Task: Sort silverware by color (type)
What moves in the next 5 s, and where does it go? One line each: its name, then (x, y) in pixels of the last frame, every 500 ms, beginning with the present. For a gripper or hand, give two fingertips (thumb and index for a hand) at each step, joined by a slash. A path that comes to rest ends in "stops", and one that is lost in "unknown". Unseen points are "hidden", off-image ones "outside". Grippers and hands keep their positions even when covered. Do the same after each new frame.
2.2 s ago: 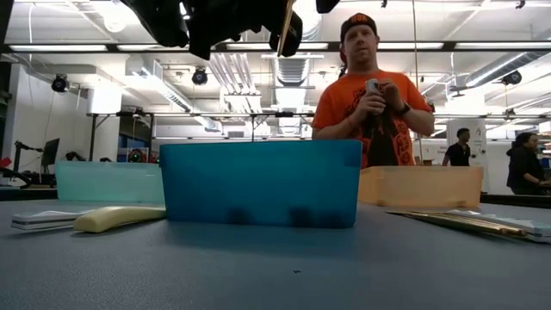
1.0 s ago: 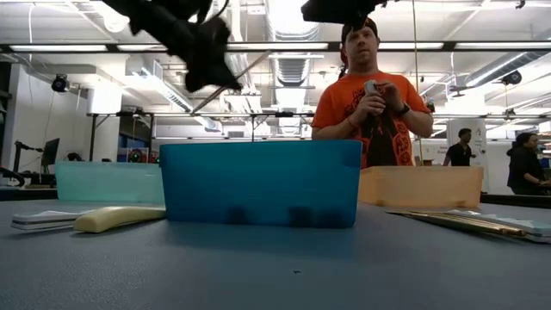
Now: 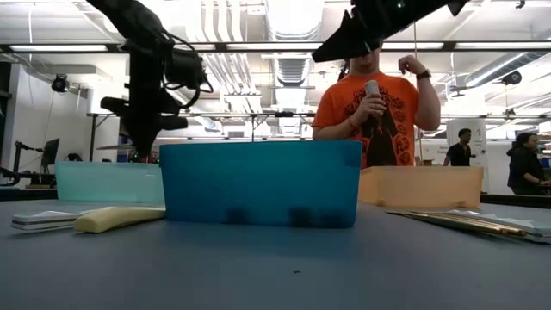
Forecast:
hand on the right: (404, 72)/(399, 63) (399, 70)/(400, 61) (395, 69)/(400, 59) (390, 69)/(398, 59) (385, 76)/(387, 72) (380, 84)/(376, 85) (375, 90)/(367, 96) (377, 92)/(368, 98) stops
robot's left gripper: (142, 155)/(143, 155) (151, 160)/(151, 160) (151, 170)/(151, 170) (145, 173)/(145, 173) (143, 173)/(144, 173) (139, 172)/(141, 172) (142, 168)/(146, 168) (182, 118)/(185, 118) (211, 80)/(213, 79) (219, 83)/(221, 82) (216, 79)/(217, 77)
robot's right gripper: (312, 58)/(314, 60) (315, 65)/(316, 66) (316, 68)/(317, 69) (316, 68)/(318, 69) (316, 68)/(318, 69) (316, 68)/(318, 69) (316, 68)/(318, 69) (315, 67)/(318, 72) (345, 93)/(349, 100) (379, 97)/(385, 105) (458, 144)/(468, 146)

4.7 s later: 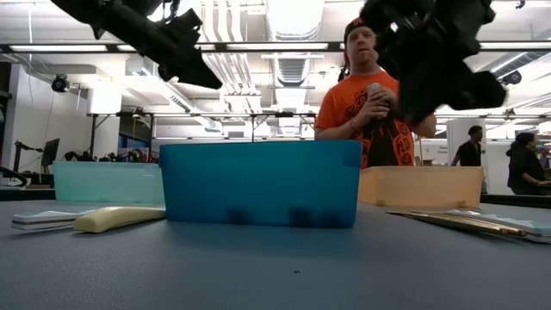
silver knife: (504, 224) (504, 224) (504, 224) (504, 224) (508, 221) (511, 219) (511, 219) (511, 219) (511, 219) (513, 219) (473, 180)
hand on the left: (372, 96)/(388, 103) (373, 97)/(388, 106) (371, 103)/(386, 108) (370, 107)/(385, 112) (373, 102)/(388, 108) (373, 96)/(388, 103) (362, 89)/(377, 96) (352, 82)/(366, 90) (352, 56)/(366, 55) (356, 31)/(368, 24) (356, 33)/(367, 26)
hand on the right: (381, 90)/(372, 96) (381, 92)/(371, 97) outside outside outside (384, 93)/(375, 99) (387, 99)/(377, 107) (389, 104)/(378, 115) outside outside outside
robot's left gripper: (218, 85)/(220, 84) (210, 71)/(211, 69) (199, 66)/(199, 64) (198, 63)/(198, 61) (198, 62)/(199, 60) (203, 41)/(204, 39) (205, 26)/(206, 23) stops
robot's right gripper: (403, 119)/(411, 125) (460, 158)/(470, 159) (463, 183)/(486, 182) (448, 196)/(470, 193) (458, 226)/(478, 222) (479, 199)/(491, 196) (468, 129)/(479, 133) (473, 127)/(495, 132) (478, 194)/(499, 192) (495, 224)/(508, 220) (497, 224)/(499, 223)

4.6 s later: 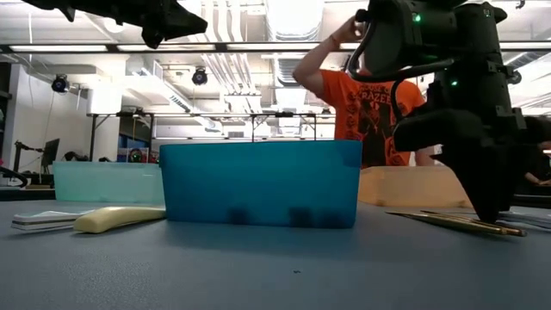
silver knife: (513, 220) (463, 170) (414, 120) (373, 76) (351, 79) (372, 117) (390, 137) (403, 151) (416, 163) (425, 165) hidden
hand on the left: (357, 26)/(368, 19) (356, 34)/(366, 28) (355, 43)/(365, 37) (354, 69)/(366, 69) (368, 90)/(381, 94) (371, 98)/(384, 101) (378, 101)/(392, 104) (388, 104)/(402, 106) (399, 106)/(413, 108) (423, 100)/(437, 104) (422, 109)/(435, 112)
robot's left gripper: (205, 28)/(206, 25) (205, 28)/(206, 25) (205, 28)/(206, 25) (205, 26)/(206, 24) (208, 48)/(210, 47) (205, 56)/(207, 56) (204, 60)/(205, 60) stops
robot's right gripper: (496, 223)/(503, 221) (498, 218)/(499, 218) (436, 134)/(437, 134) (369, 69)/(369, 70) (343, 78)/(344, 78) (368, 117)/(369, 117) (392, 146)/(393, 146) (405, 152)/(405, 152) (415, 163)/(416, 163) (425, 164)/(426, 164) (429, 176)/(430, 176)

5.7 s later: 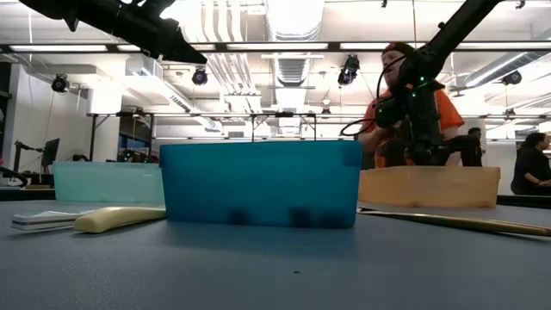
hand on the left: (393, 126)/(405, 127) (379, 125)/(391, 129) outside outside (424, 127)/(435, 132) outside outside outside outside (282, 59)/(282, 78) (276, 71)/(280, 83)
hand on the right: outside outside outside outside (444, 122)/(436, 127) outside outside outside outside (290, 94)/(282, 102) (282, 105)/(279, 112)
robot's left gripper: (203, 61)/(205, 61) (203, 61)/(205, 61) (204, 61)/(206, 61) (212, 59)/(214, 60) (211, 44)/(213, 45) stops
robot's right gripper: (431, 185)/(435, 185) (415, 179)/(424, 179) (405, 175)/(407, 175) (422, 189)/(422, 189) (425, 198)/(425, 198) (408, 194)/(409, 194) (416, 187)/(416, 187) (417, 190)/(420, 188) (417, 192)/(420, 191) (418, 194)/(420, 193) (419, 200)/(425, 197)

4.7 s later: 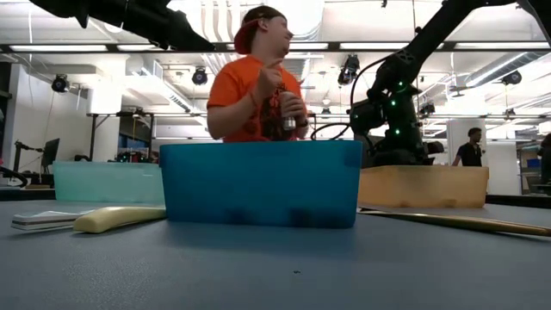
orange plastic bin: (421, 187) (420, 187) (419, 187) (419, 187) (413, 186) (405, 186) stops
hand on the left: (282, 59)/(282, 78) (272, 79)/(279, 85) (254, 78)/(264, 77) (215, 56)/(222, 51) (174, 61)/(185, 56) (156, 69)/(172, 67) (147, 45)/(142, 34) (133, 51)/(120, 34) (121, 57)/(100, 36) (122, 61)/(101, 44) (139, 64)/(126, 49)
hand on the right: (290, 94)/(282, 102) (276, 113)/(278, 118) (263, 122)/(270, 126) (247, 115)/(255, 117) (222, 105)/(230, 108) (211, 100)/(217, 103) (219, 101)/(232, 96) (209, 99)/(223, 95) (198, 98)/(206, 97) (192, 96)/(181, 104) (205, 103)/(202, 107)
robot's left gripper: (210, 47)/(212, 48) (210, 47)/(212, 48) (210, 47)/(212, 48) (210, 49)/(212, 49) (210, 51)/(212, 51) (210, 51)/(212, 51) (210, 51)/(211, 52) (210, 52)/(211, 53) (210, 52)/(211, 53) (208, 59)/(210, 60) (199, 70)/(201, 71)
robot's right gripper: (417, 194)/(422, 192) (419, 203)/(424, 200) (418, 202)/(418, 202) (413, 194)/(414, 194) (415, 190)/(416, 190) (417, 188)/(417, 188) (414, 188)/(418, 187) (401, 184)/(405, 183) (391, 186)/(395, 186) (388, 186)/(392, 186) (393, 188)/(400, 189)

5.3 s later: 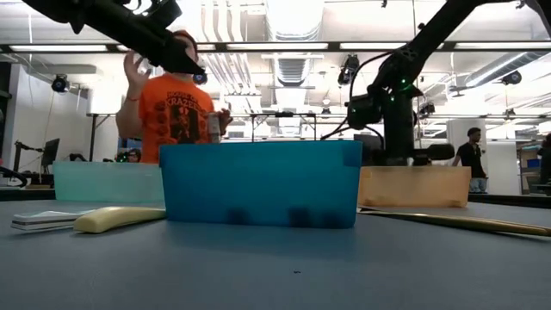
hand on the left: (151, 69)/(143, 55) (152, 69)/(144, 56) (154, 69)/(145, 57) (141, 60)/(131, 49) (136, 54)/(124, 40) (135, 54)/(126, 40) (123, 48)/(111, 33) (120, 53)/(108, 37) (114, 57)/(101, 45) (101, 60)/(86, 49) (130, 85)/(131, 73)
hand on the right: (216, 112)/(226, 110) (218, 110)/(229, 107) (220, 109)/(233, 105) (214, 101)/(227, 97) (207, 99)/(222, 95) (206, 98)/(223, 94) (204, 93)/(218, 88) (201, 97)/(215, 93) (199, 97)/(212, 93) (192, 97)/(203, 93) (185, 99)/(193, 100)
robot's left gripper: (199, 70)/(201, 72) (199, 70)/(201, 72) (199, 70)/(201, 72) (199, 70)/(201, 71) (199, 70)/(201, 72) (199, 70)/(201, 71) (201, 61)/(203, 62) (208, 50)/(210, 49) (204, 50)/(205, 44) (191, 18)/(192, 10) (165, 41)/(167, 33)
robot's right gripper: (392, 195)/(410, 195) (391, 202)/(403, 202) (395, 202)/(396, 202) (385, 196)/(387, 196) (394, 196)/(395, 196) (390, 196)/(397, 196) (379, 189)/(389, 189) (357, 154)/(363, 155) (344, 117)/(349, 118) (333, 97)/(337, 101) (329, 80)/(330, 86)

